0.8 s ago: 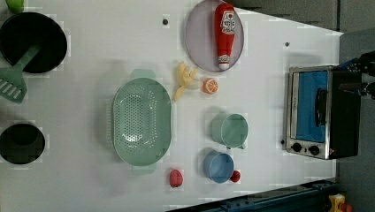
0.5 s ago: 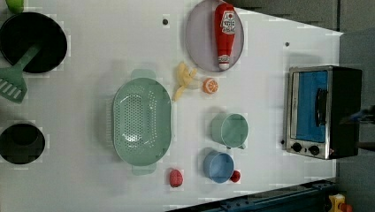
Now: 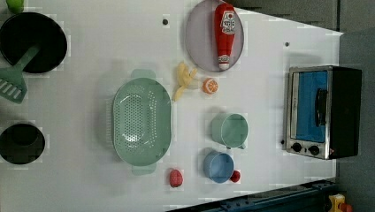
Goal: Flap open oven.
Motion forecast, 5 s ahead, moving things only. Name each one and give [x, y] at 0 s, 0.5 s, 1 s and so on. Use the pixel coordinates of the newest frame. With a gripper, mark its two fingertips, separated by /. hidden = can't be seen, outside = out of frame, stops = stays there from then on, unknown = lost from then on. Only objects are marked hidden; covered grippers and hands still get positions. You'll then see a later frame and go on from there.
blue oven door with black handle: [310, 107] [310, 107] [310, 107] [310, 107] [310, 107] [310, 107] [310, 107] [305, 106] [294, 106] [284, 106] [279, 105]
robot gripper: outside [363, 122]/[366, 127] [363, 118]/[366, 121] [364, 114]/[367, 115] [332, 113]/[336, 114] [322, 112]/[326, 113] [320, 112]/[323, 113] [311, 111]/[315, 112] [294, 110]/[298, 111] [277, 108]/[281, 110] [270, 106]/[275, 108]

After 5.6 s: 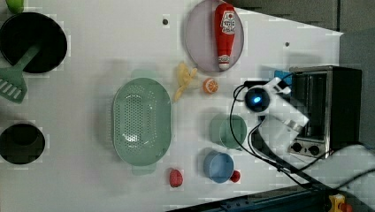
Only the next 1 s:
robot gripper: [272, 104]/[278, 105] [290, 86]/[293, 82] [346, 90]/[350, 93]

